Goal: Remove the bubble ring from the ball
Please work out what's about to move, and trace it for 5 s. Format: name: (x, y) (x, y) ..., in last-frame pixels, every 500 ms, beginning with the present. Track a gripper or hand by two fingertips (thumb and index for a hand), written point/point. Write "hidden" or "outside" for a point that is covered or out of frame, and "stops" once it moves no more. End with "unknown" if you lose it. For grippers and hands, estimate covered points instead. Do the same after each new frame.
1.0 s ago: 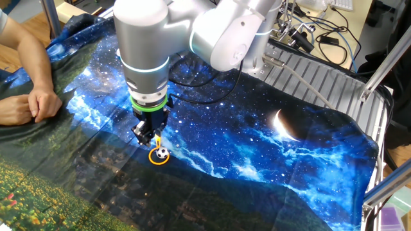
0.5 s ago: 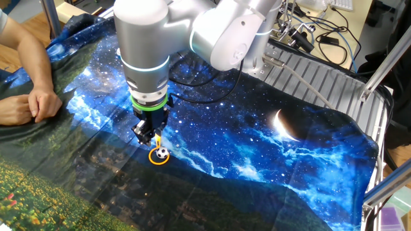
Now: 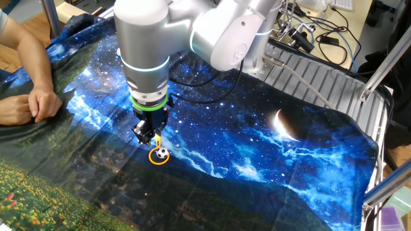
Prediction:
orange bubble ring: (159, 151) (159, 151) (159, 152) (160, 153) (161, 153) (161, 153) (161, 153) (162, 151) (163, 149) (163, 146) (163, 140)
hand on the right: (34, 116)/(37, 121) (74, 117)/(84, 118) (108, 120)/(122, 120) (135, 128)/(145, 130) (108, 125)/(116, 129) (54, 116)/(61, 124) (0, 108)/(5, 119) stops

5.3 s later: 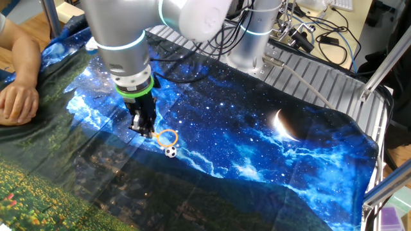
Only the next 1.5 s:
orange bubble ring: (162, 137) (168, 132) (178, 131) (183, 136)
black robot gripper: (150, 137)/(153, 133) (155, 134)/(157, 130) (172, 131)/(172, 126) (186, 133)/(184, 127)

